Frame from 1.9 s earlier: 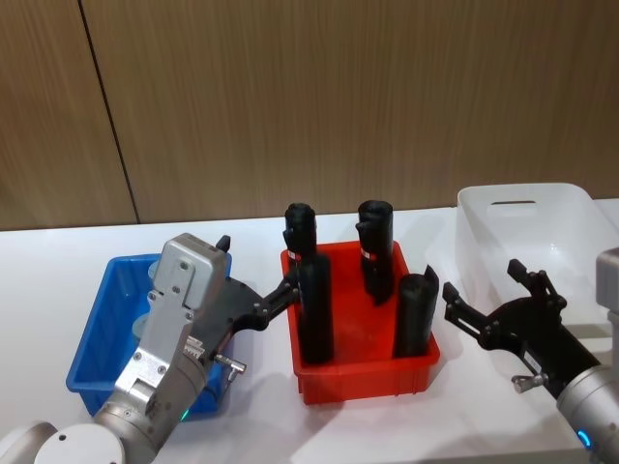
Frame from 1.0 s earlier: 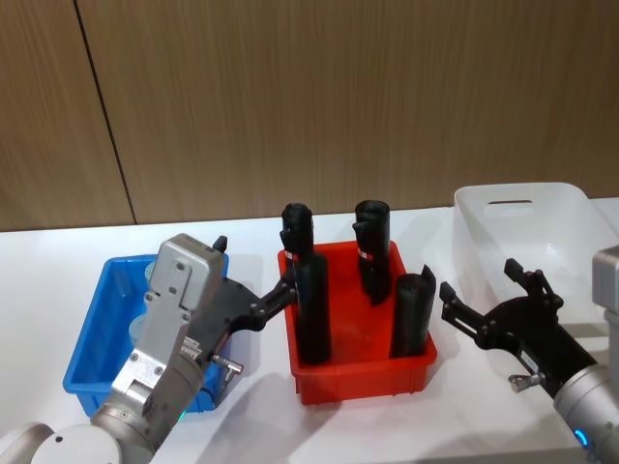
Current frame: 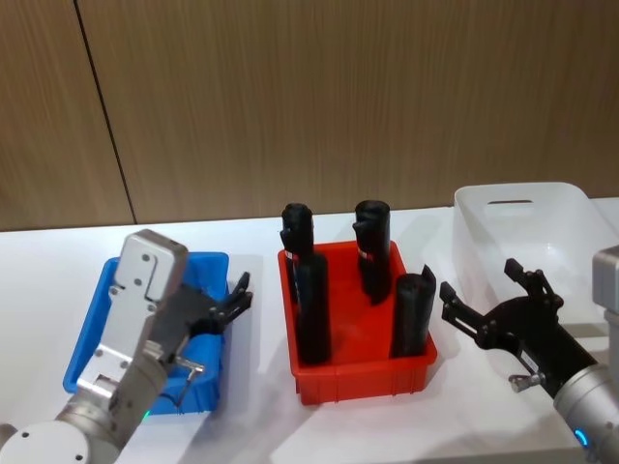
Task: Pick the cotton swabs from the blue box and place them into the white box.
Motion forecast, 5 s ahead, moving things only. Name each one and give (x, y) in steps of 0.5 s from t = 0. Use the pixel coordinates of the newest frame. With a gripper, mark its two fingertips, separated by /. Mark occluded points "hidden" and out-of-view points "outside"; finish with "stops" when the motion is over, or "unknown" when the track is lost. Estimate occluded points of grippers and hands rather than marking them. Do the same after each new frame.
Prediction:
cotton swab jar with blue lid: hidden hidden (156, 344) (154, 344) (154, 344) (154, 344) (156, 344) (158, 340) (159, 325) (182, 303) (217, 297)
robot's left gripper: (178, 259)/(241, 283) (131, 282)/(196, 298) (112, 305)/(175, 314) (113, 321)/(173, 328) (116, 332)/(174, 337) (125, 336)/(181, 341) (130, 337)/(184, 341) (137, 335)/(173, 338) (139, 315)/(176, 321) (165, 286)/(201, 299) (203, 277)/(237, 297)

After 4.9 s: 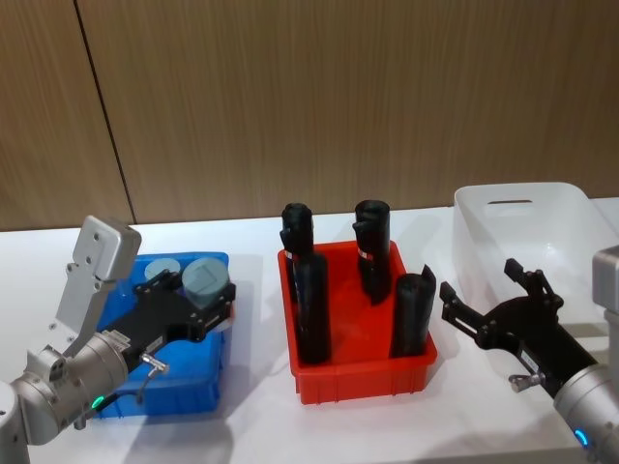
cotton swab jar with blue lid: (209, 295) (252, 307) (287, 324) (301, 333) stops
robot's left gripper: (194, 277)/(229, 295) (240, 282)/(270, 307) (281, 301)/(306, 331) (290, 308)/(313, 340) stops
robot's right gripper: (445, 285)/(507, 263) (445, 286)/(507, 263) (445, 285)/(507, 263) (445, 286)/(507, 263) (440, 291)/(501, 266) (417, 322)/(471, 285) (392, 362)/(434, 312) (354, 395)/(386, 334) (324, 389)/(354, 327) (308, 379)/(339, 317) (289, 381)/(319, 319)

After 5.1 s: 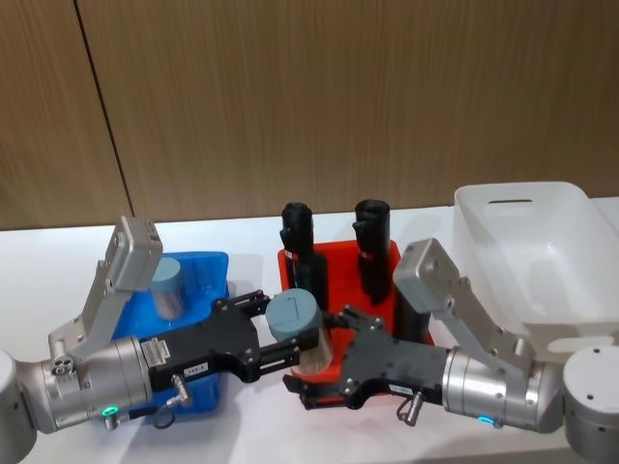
cotton swab jar with blue lid: (299, 332) (297, 331) (296, 331) (309, 328) (360, 313) (442, 282) (518, 247) (550, 234) (556, 304) (578, 319) (585, 326)
robot's left gripper: (291, 305)/(313, 338) (291, 305)/(313, 338) (289, 303)/(314, 340) (284, 298)/(318, 347) (284, 298)/(318, 347) (284, 298)/(318, 347) (284, 298)/(318, 347) (284, 298)/(318, 347) (284, 298)/(318, 347) (283, 295)/(318, 344) (276, 285)/(319, 329)
robot's right gripper: (285, 380)/(316, 318) (275, 370)/(304, 317) (276, 360)/(297, 322) (284, 356)/(305, 319) (335, 338)/(357, 303) (418, 302)/(446, 274) (492, 263)/(525, 242) (526, 248)/(560, 233) (525, 253)/(567, 236) (519, 256)/(570, 234) (494, 265)/(547, 243)

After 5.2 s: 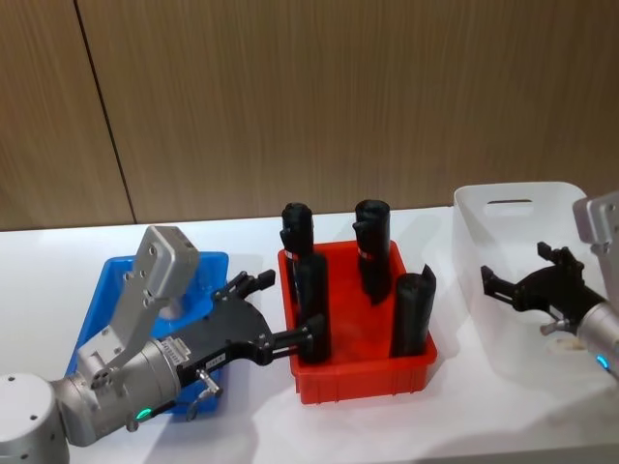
robot's left gripper: (272, 281)/(318, 323) (259, 269)/(311, 308) (243, 258)/(300, 292) (226, 248)/(288, 277) stops
robot's right gripper: (483, 270)/(537, 247) (461, 279)/(518, 255) (447, 284)/(508, 261) (445, 286)/(507, 263) (445, 285)/(507, 263) (440, 292)/(501, 268) (416, 315)/(471, 288) (399, 314)/(451, 286) (387, 305)/(437, 278) (387, 296)/(418, 278) (385, 280)/(411, 266)

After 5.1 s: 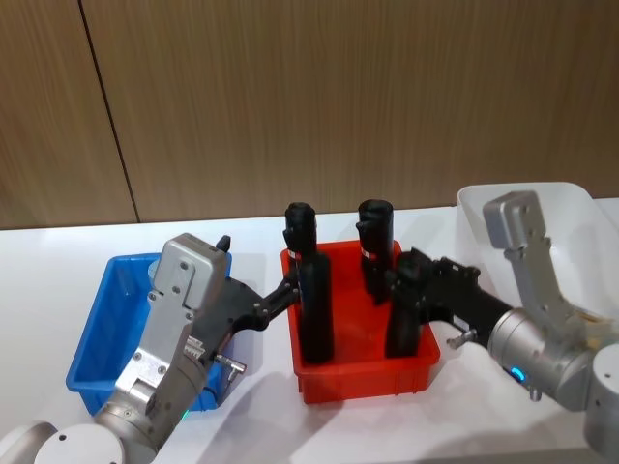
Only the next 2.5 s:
black trash bag roll: (407, 306) (447, 242) (510, 199) (543, 201) (540, 233) (531, 265)
robot's right gripper: (386, 272)/(412, 257) (425, 203)/(455, 188) (500, 154)/(534, 140) (532, 159)/(566, 147) (522, 191)/(553, 181) (511, 206)/(562, 193)

